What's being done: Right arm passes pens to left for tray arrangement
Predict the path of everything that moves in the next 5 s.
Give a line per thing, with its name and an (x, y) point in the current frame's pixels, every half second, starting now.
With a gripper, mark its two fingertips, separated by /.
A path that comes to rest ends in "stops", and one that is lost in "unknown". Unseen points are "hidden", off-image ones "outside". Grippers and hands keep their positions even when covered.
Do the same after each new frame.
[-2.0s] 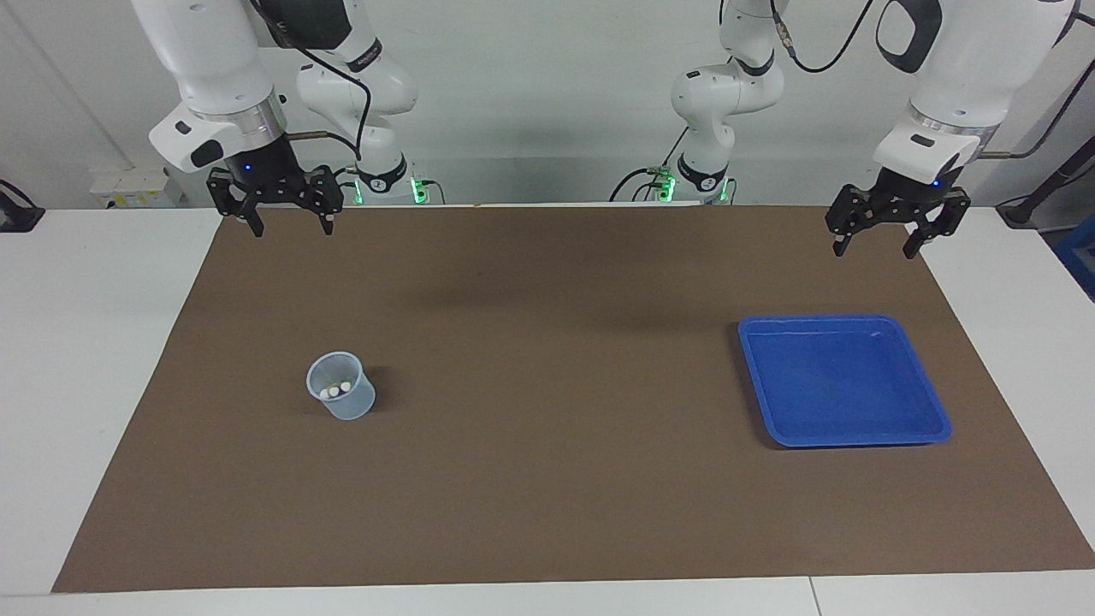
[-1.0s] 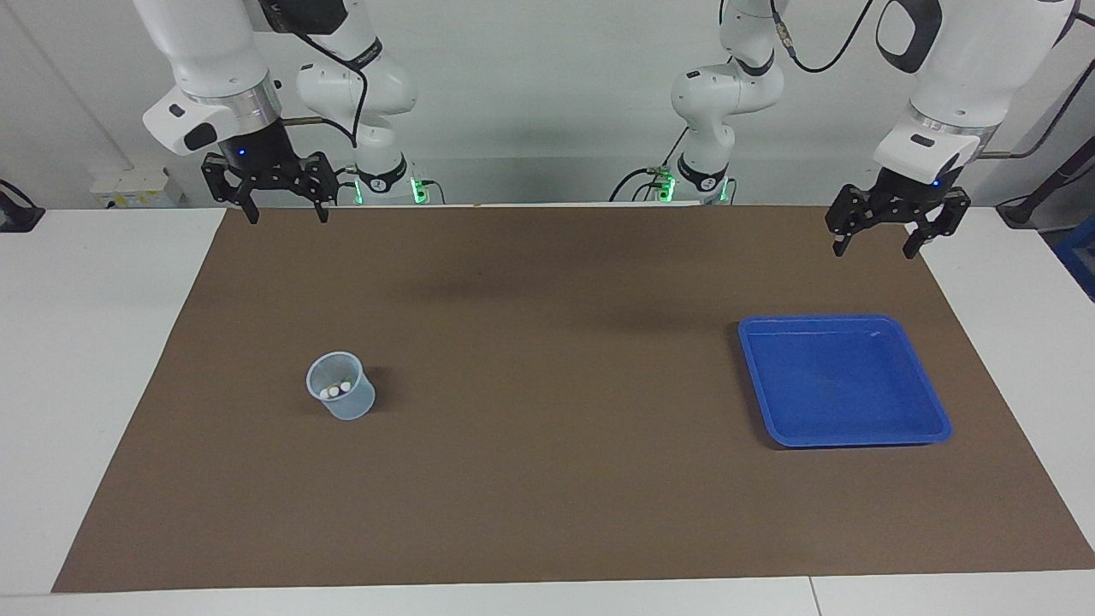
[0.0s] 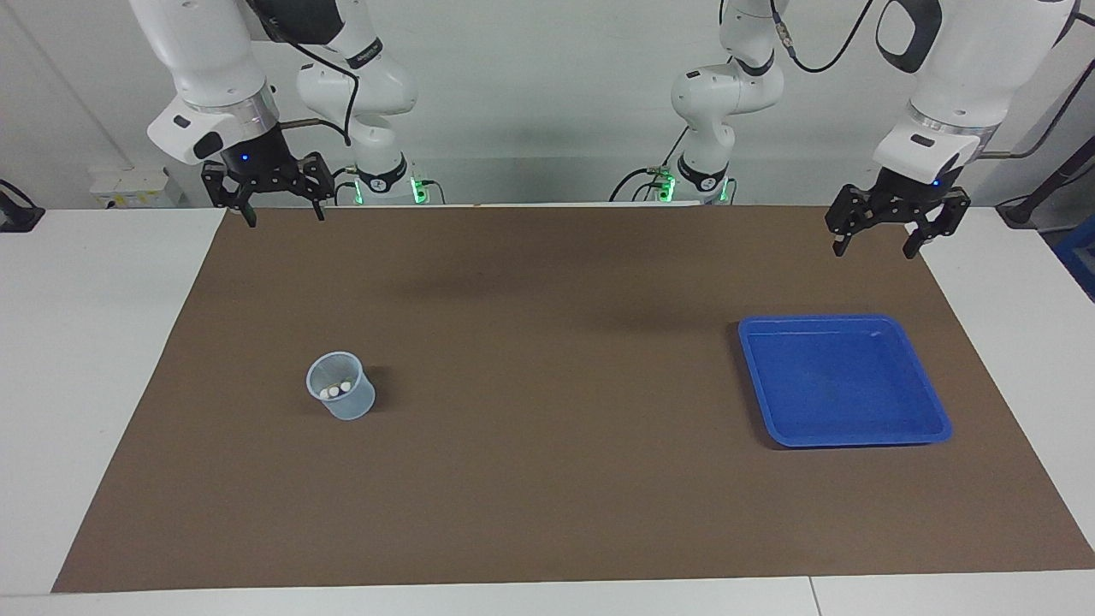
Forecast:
robot's right gripper: (258, 221)/(321, 215) (254, 265)/(318, 249) (244, 323)/(310, 305) (227, 386)/(292, 367) (211, 429)/(278, 407) (253, 424)/(316, 393) (295, 435)/(334, 386) (325, 418)/(342, 375) (334, 407)/(341, 370) (335, 407)/(338, 380) (337, 402)/(339, 383)

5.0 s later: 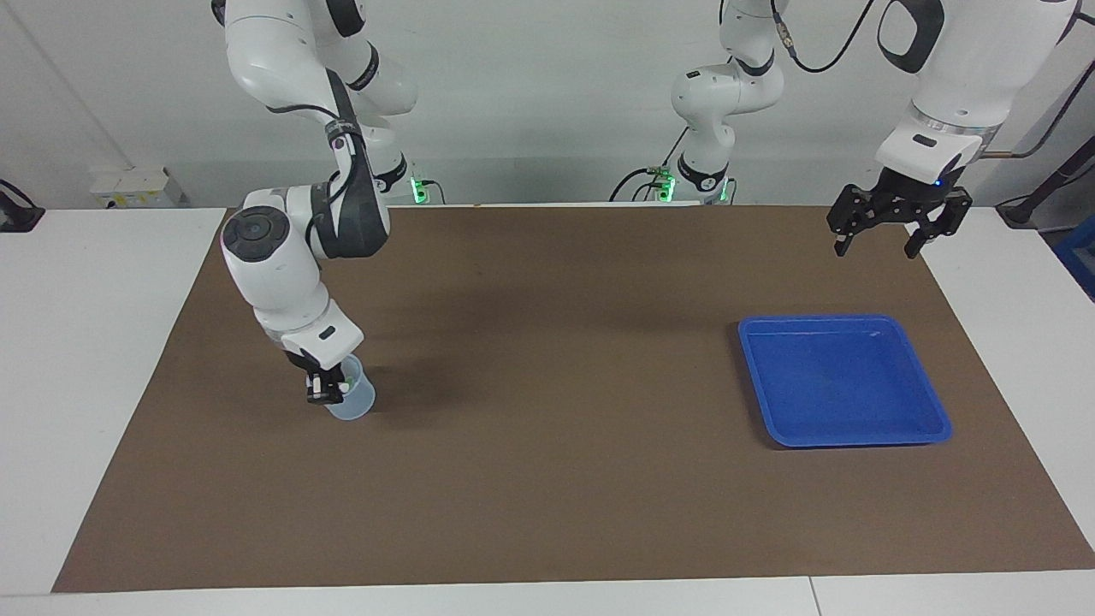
purple pen: hidden hidden hidden (325, 387) (318, 380) (311, 371) (332, 345) (400, 322) (477, 313) (542, 311) (597, 306)
robot's left gripper: (844, 251)/(909, 252) (850, 251)/(915, 251) (849, 249)/(914, 250) (846, 249)/(912, 250) (843, 249)/(909, 250) (840, 251)/(905, 251) (832, 251)/(892, 247) (796, 247)/(841, 235) (758, 246)/(781, 223) (722, 257)/(725, 226) (707, 270)/(695, 232)
robot's right gripper: (337, 402)/(339, 383) (334, 400)/(335, 383) (332, 392)/(334, 383) (321, 390)/(323, 381) (311, 381)/(314, 371) (297, 362)/(304, 353) (315, 326)/(326, 319) (380, 312)/(391, 307) (466, 298)/(477, 296) (517, 295)/(527, 295) (578, 287)/(587, 289)

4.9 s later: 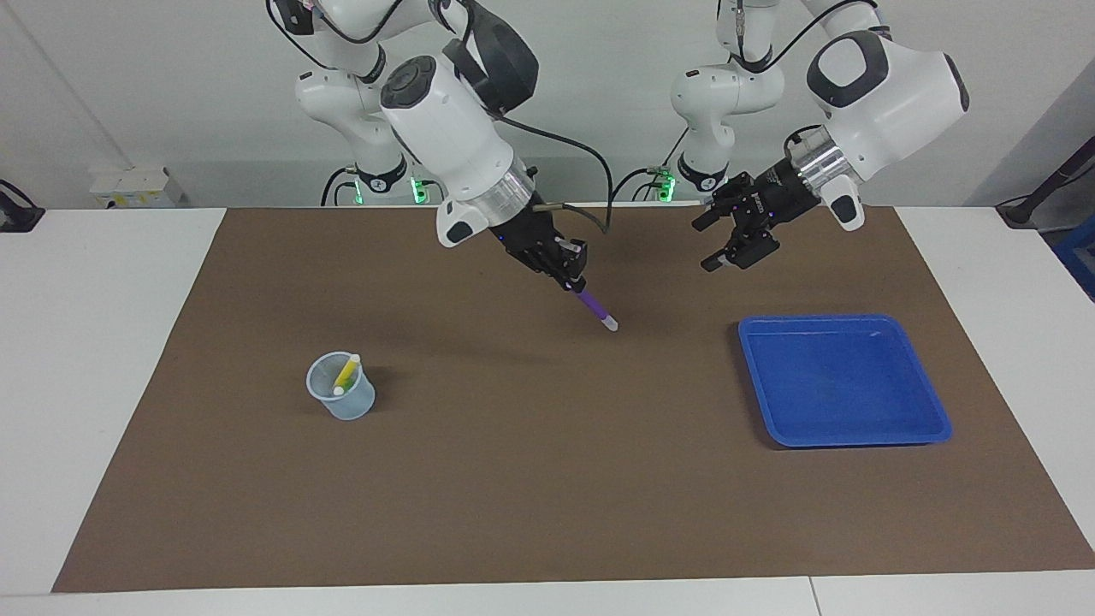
purple pen: (594, 306) (612, 305) (632, 302) (643, 290) (641, 285) (640, 284) (638, 281) (638, 280) (638, 279) (643, 280) (664, 282)
robot's left gripper: (708, 266)/(699, 229) (700, 291)/(681, 255) (669, 305)/(652, 272) (667, 308)/(652, 281) (668, 315)/(652, 288) (659, 310)/(645, 278) (647, 299)/(639, 273) (643, 294)/(640, 283) (642, 294)/(640, 286) (649, 295)/(647, 288) (665, 297)/(665, 292)
robot's right gripper: (569, 287)/(578, 289) (599, 287)/(607, 289) (615, 283)/(623, 286) (626, 273)/(634, 276) (623, 268)/(631, 271) (622, 264)/(631, 267) (623, 264)/(631, 267) (623, 263)/(631, 266) (623, 260)/(631, 263) (608, 256)/(635, 267) (558, 245)/(603, 258)

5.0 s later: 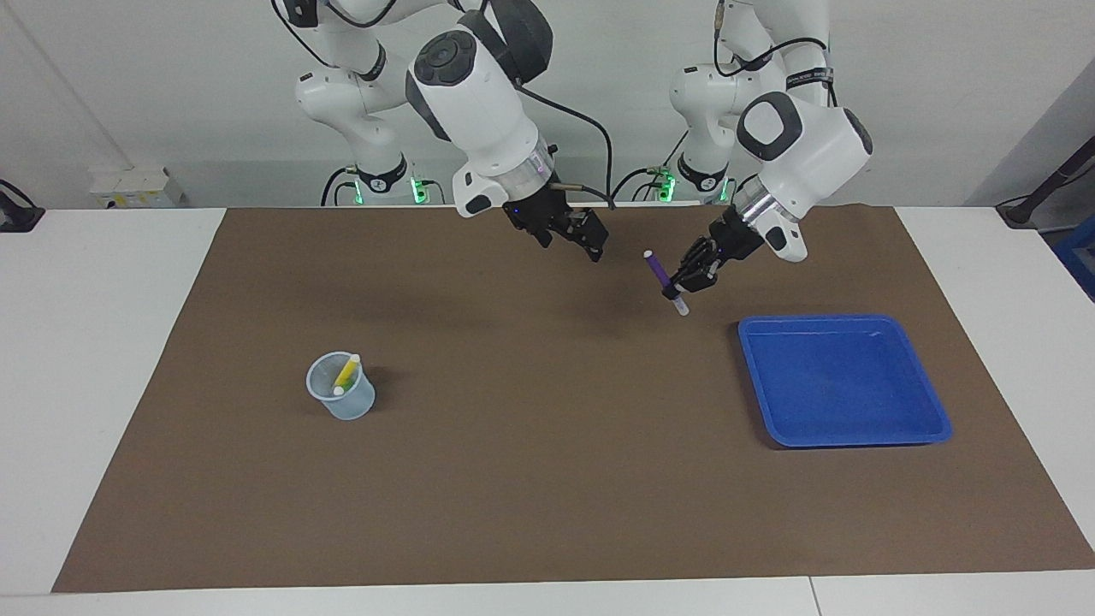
purple pen: (666, 282) (724, 291) (783, 301) (847, 342) (876, 368) (884, 374) (891, 382) stops
robot's left gripper: (667, 297)/(667, 292) (738, 305)/(743, 303) (788, 315)/(795, 313) (839, 343)/(848, 343) (872, 376)/(881, 375) (886, 384)/(896, 384) (891, 389)/(900, 389) (888, 393)/(897, 393) (890, 393)/(899, 393) (887, 394)/(897, 394) (877, 390)/(915, 390)
robot's right gripper: (553, 245)/(599, 257) (491, 255)/(543, 260) (416, 264)/(473, 271) (377, 300)/(431, 304) (371, 321)/(414, 324) (360, 342)/(398, 341) (338, 353)/(375, 350) (336, 358)/(364, 355) (336, 361)/(362, 357) stops

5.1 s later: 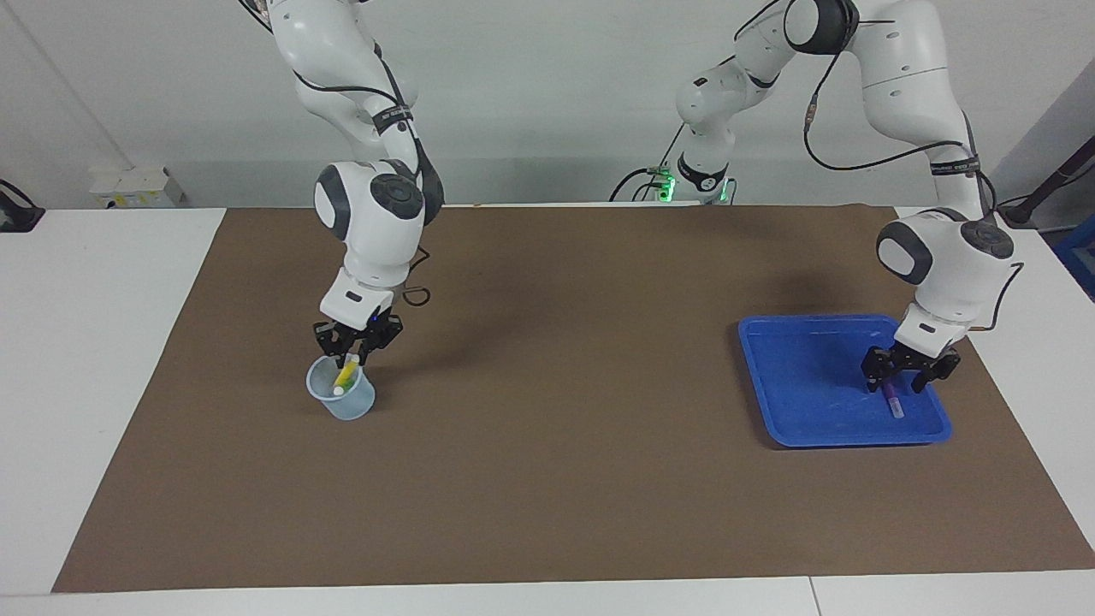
yellow pen: (346, 375) (346, 375) (344, 370) (347, 351) (358, 322) (370, 294) (401, 279) (450, 275) (498, 271) (560, 277) (580, 286)
robot's left gripper: (874, 389)/(918, 389) (861, 383)/(909, 385) (835, 372)/(884, 370) (824, 352)/(873, 348) (824, 340)/(869, 332) (782, 329)/(814, 311) (743, 315)/(755, 282) (706, 306)/(710, 266) (658, 301)/(660, 259) (607, 293)/(606, 249) (600, 302)/(597, 263)
robot's right gripper: (340, 365)/(360, 363) (346, 365)/(355, 364) (347, 364)/(357, 363) (345, 345)/(355, 344) (359, 309)/(369, 309) (373, 279)/(384, 278) (380, 243)/(391, 242) (435, 238)/(445, 238) (472, 250)/(480, 251) (540, 257)/(548, 258) (572, 272)/(579, 273)

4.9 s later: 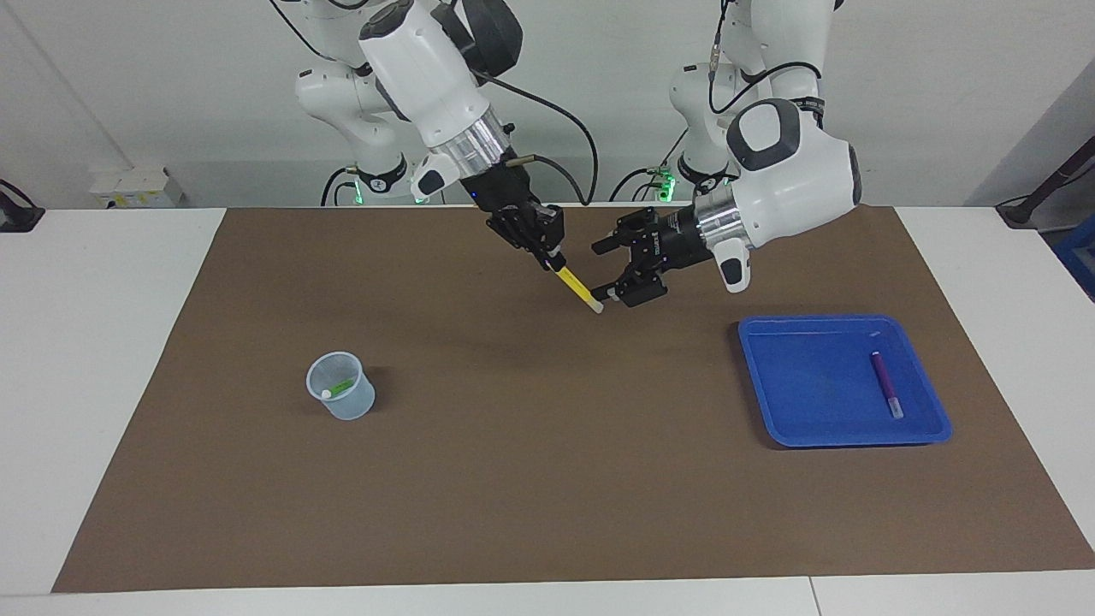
yellow pen: (577, 286) (595, 289) (596, 288) (597, 285) (598, 282) (622, 283) (698, 299) (755, 314) (826, 344) (839, 362) (847, 372)
robot's left gripper: (599, 299)/(597, 260) (600, 313)/(595, 276) (600, 310)/(596, 280) (598, 301)/(597, 293) (599, 296)/(598, 288) (624, 298)/(626, 291) (694, 313)/(700, 309) (765, 329)/(773, 328) (822, 349)/(831, 349) (836, 369)/(845, 370) (845, 380)/(854, 381)
robot's right gripper: (565, 271)/(573, 271) (573, 274)/(581, 274) (573, 274)/(581, 274) (574, 273)/(581, 273) (561, 271)/(588, 274) (537, 273)/(581, 275) (467, 297)/(517, 290) (398, 323)/(450, 312) (317, 341)/(367, 334) (274, 364)/(317, 362) (274, 372)/(315, 369)

